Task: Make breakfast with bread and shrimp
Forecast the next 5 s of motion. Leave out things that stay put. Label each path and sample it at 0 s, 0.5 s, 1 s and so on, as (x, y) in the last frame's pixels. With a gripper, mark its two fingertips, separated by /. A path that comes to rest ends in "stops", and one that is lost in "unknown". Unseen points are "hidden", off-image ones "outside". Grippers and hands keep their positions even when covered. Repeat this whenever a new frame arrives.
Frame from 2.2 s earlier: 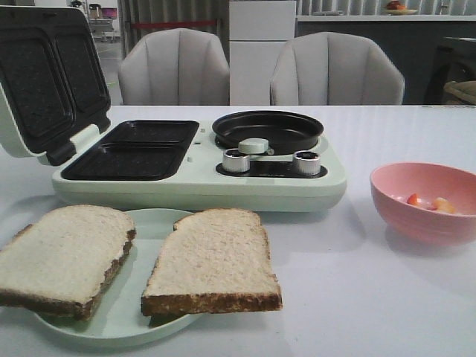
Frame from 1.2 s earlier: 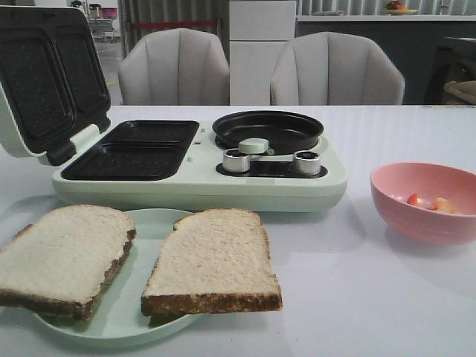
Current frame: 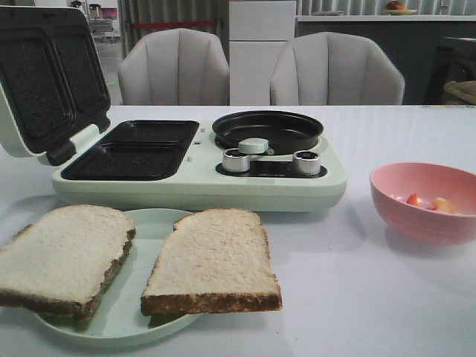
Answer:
bread slice: (63, 259) (63, 259) (63, 259) (63, 259) (63, 259) (63, 259) (64, 259) (74, 246) (93, 164) hidden hidden
robot's left gripper: outside outside outside outside outside (7, 236)/outside (19, 243)/(3, 307) (10, 249)/(5, 274) (9, 168)/(8, 193) outside/(66, 12) (109, 2)/(114, 19)

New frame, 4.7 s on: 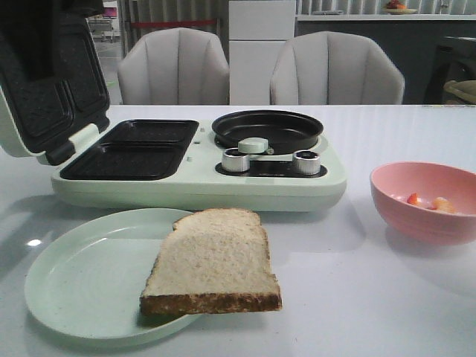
bread slice: hidden hidden (156, 86) (153, 111) (152, 121) stops
robot's left gripper: outside (119, 26)/(124, 41) (134, 77)/(138, 88) (133, 109)/(136, 120) (126, 91)/(135, 121) (131, 39)/(141, 79) outside/(72, 14) outside outside outside outside
robot's right gripper: outside outside outside outside outside outside outside outside outside (363, 163)/(411, 211) (270, 229)/(312, 272)

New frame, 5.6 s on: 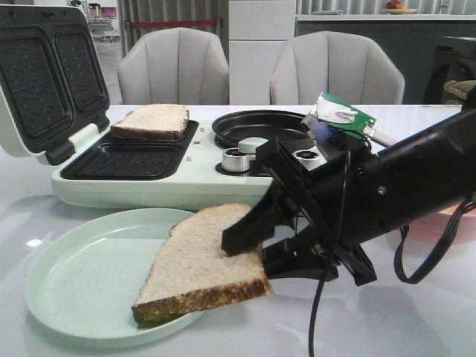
bread slice: (204, 263) (195, 145) (119, 95) (127, 144) (135, 152) stops
mint green sandwich maker lid: (49, 82) (49, 82) (49, 82) (49, 82) (49, 82) (49, 82) (49, 82) (49, 82) (49, 82) (49, 82) (69, 92)
robot's right gripper: (219, 239)/(247, 269) (215, 124)/(231, 144) (134, 66)/(148, 82) (126, 102)/(159, 129) (226, 14)/(268, 29) outside outside stops

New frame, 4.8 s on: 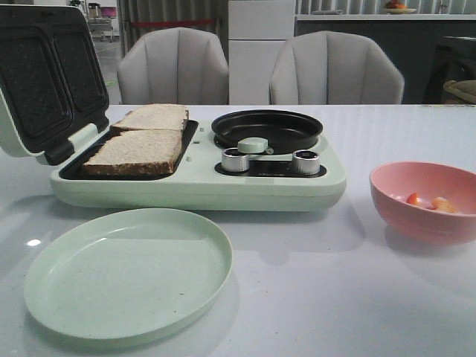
mint green sandwich maker lid: (49, 82) (93, 105) (129, 126) (131, 135) stops
pink bowl: (429, 202) (429, 202) (429, 202) (429, 202) (429, 202) (429, 202) (429, 202) (429, 202) (429, 202) (425, 188) (405, 143)
orange shrimp: (431, 205) (431, 205) (431, 205) (431, 205) (431, 205) (431, 205) (431, 205) (431, 205) (431, 204) (429, 192) (409, 151)
robot's left gripper: outside (14, 30)/(21, 26) (82, 36)/(88, 32) (128, 8)/(136, 3) (125, 43)/(131, 38) (69, 120)/(70, 121) stops
robot's right gripper: outside outside outside outside outside outside outside outside outside outside (442, 76)/(457, 73)

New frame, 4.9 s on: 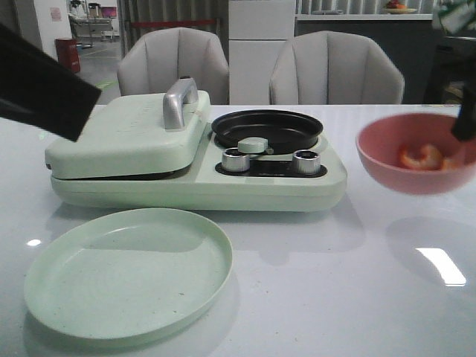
pink bowl: (418, 153) (363, 109) (308, 65) (280, 29) (289, 4) (291, 1) (385, 69) (434, 143) (424, 187) (433, 199) (434, 200)
orange shrimp: (422, 158) (367, 127) (311, 95) (280, 59) (284, 19) (283, 117) (283, 141) stops
robot's left gripper: (69, 121)/(71, 123) (69, 121)/(71, 123) (69, 121)/(71, 123) (69, 121)/(71, 123) (61, 139)/(61, 142) (59, 143)/(59, 147) (59, 144)/(58, 148) (58, 144)/(58, 148) (59, 143)/(58, 147) (59, 143)/(58, 147) (60, 140)/(60, 144)
robot's right gripper: (467, 134)/outside outside outside outside outside outside (431, 14)/(447, 5) outside outside outside (442, 74)/outside

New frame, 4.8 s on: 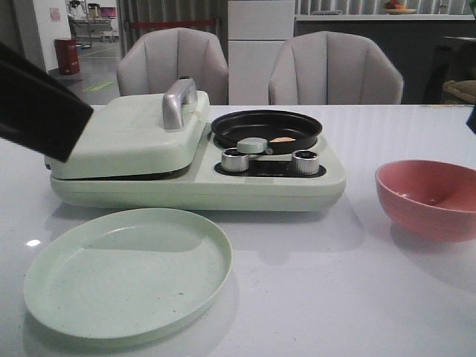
robot's left gripper: (60, 141)/(59, 145) (61, 139)/(61, 143) (62, 136)/(62, 139) (64, 133)/(64, 135) (64, 132)/(65, 135) outside outside outside outside stops
robot's right gripper: outside (471, 25)/outside outside outside outside outside outside outside outside outside outside

